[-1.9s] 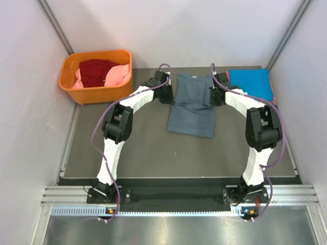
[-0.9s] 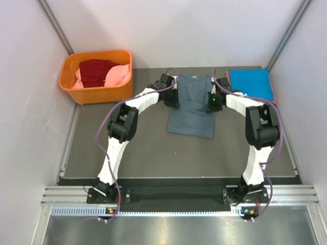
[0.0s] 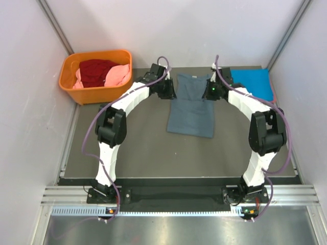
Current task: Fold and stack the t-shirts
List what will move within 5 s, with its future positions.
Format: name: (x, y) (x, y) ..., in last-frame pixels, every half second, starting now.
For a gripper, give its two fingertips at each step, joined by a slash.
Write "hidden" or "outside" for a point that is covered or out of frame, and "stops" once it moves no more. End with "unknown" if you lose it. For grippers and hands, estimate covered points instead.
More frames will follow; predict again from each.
grey-blue t-shirt: (193, 106) (193, 106) (193, 106) (193, 106) (193, 106) (193, 108) (194, 115) (195, 117) (195, 112) (194, 105) (193, 100)
robot's left gripper: (173, 99)/(176, 98) (164, 124)/(169, 123) (164, 129)/(168, 128) (166, 132)/(169, 131) (167, 133)/(168, 132) (168, 134)/(168, 134) (170, 142)/(170, 142) (170, 142)/(170, 142) (172, 115)/(172, 115) (171, 90)/(171, 90) (173, 82)/(173, 82)
robot's right gripper: (202, 98)/(202, 98) (196, 103)/(196, 103) (198, 105)/(204, 106) (208, 139)/(215, 140) (211, 136)/(215, 138) (211, 139)/(211, 139) (219, 144)/(219, 144) (224, 145)/(224, 145) (224, 120)/(224, 120) (217, 92)/(217, 92) (213, 86)/(213, 86)

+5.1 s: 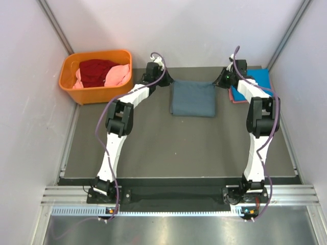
robot's left gripper: (173, 81)/(173, 81) (168, 82)/(169, 82) (180, 94)/(180, 94) (174, 103)/(175, 103) (181, 109)/(182, 109) (177, 113)/(178, 113) (174, 113)/(174, 113) (170, 110)/(174, 110) (167, 110)/(172, 110) (170, 113)/(174, 113) (172, 113)/(173, 113)
robot's right gripper: (213, 84)/(213, 84) (213, 82)/(216, 83) (209, 97)/(209, 98) (208, 108)/(208, 108) (194, 103)/(195, 104) (198, 107)/(199, 107) (206, 115)/(207, 115) (211, 107)/(215, 108) (210, 111)/(216, 112) (209, 113)/(214, 114) (210, 114)/(212, 114)

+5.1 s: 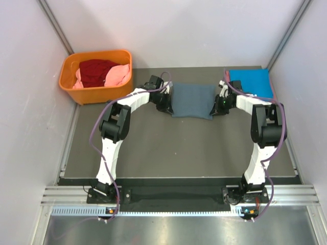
grey-blue t-shirt: (193, 101) (192, 109) (190, 115) (189, 120) stops
robot's left gripper: (173, 113)/(173, 113) (170, 118)/(170, 118) (165, 133)/(167, 133) (165, 113)/(167, 113) (176, 105)/(178, 105) (175, 98)/(178, 98) (170, 107)/(172, 107) (169, 115)/(171, 115) (169, 115)/(171, 115) (161, 108)/(163, 109) (148, 111)/(151, 111)
robot's right gripper: (211, 115)/(211, 115) (210, 123)/(210, 123) (206, 136)/(208, 137) (213, 121)/(215, 122) (209, 107)/(210, 108) (209, 106)/(215, 107) (208, 106)/(217, 108) (205, 108)/(212, 110) (205, 110)/(209, 111) (207, 109)/(207, 109) (208, 105)/(208, 104)

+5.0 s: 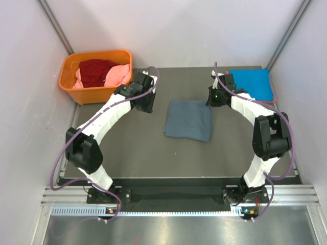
grey-blue t-shirt: (189, 120) (211, 103) (225, 93) (234, 88) (239, 85) (245, 82) stops
robot's left gripper: (148, 111)/(151, 111) (148, 116)/(151, 117) (148, 117)/(151, 118) (149, 118)/(152, 118) (149, 118)/(152, 119) (150, 119)/(154, 120) (150, 121)/(154, 122) (151, 121)/(154, 122) (151, 122)/(155, 123) (156, 121)/(159, 122) (150, 99)/(162, 103)
robot's right gripper: (208, 104)/(208, 104) (223, 86)/(223, 86) (234, 72)/(235, 72) (245, 66)/(245, 66) (255, 62)/(255, 62) (258, 60)/(259, 60) (261, 61)/(262, 61) (263, 62)/(263, 62) (259, 66)/(270, 61) (249, 70)/(262, 68) (225, 84)/(244, 85)

